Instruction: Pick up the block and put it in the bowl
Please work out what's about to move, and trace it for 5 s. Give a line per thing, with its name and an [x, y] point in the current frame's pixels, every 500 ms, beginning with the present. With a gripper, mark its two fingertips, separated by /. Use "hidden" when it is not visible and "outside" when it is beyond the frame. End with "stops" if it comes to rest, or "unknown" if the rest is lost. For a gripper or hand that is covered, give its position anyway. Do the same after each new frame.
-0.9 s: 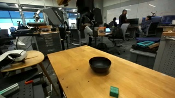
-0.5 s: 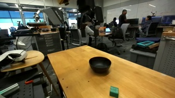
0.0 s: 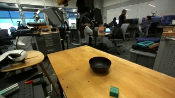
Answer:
green block: [114, 92] [114, 92] [114, 92] [114, 92] [114, 92] [114, 92] [114, 92] [114, 92] [115, 92] [116, 93] [119, 93]
gripper: [96, 37]/[84, 39] [96, 42]/[81, 43] [101, 49]/[85, 49] [106, 58]/[89, 58] [113, 66]/[96, 65] [121, 78]/[102, 75] [121, 83]/[102, 79] [124, 90]/[105, 85] [125, 93]/[107, 87] [126, 96]/[110, 91] [124, 97]/[115, 93]

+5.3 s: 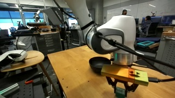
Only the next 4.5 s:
green block: [120, 93] [116, 83] [111, 71] [106, 65] [102, 64] [98, 62] [99, 64] [101, 67] stops
gripper: [125, 96]/[116, 93] [120, 86]/[112, 84] [115, 72]/[108, 71] [110, 65]/[104, 65] [105, 62]/[99, 63] [100, 62]/[95, 62] [102, 66]/[97, 65] [109, 63]/[98, 63] [114, 58]/[102, 56] [119, 53]/[108, 50]

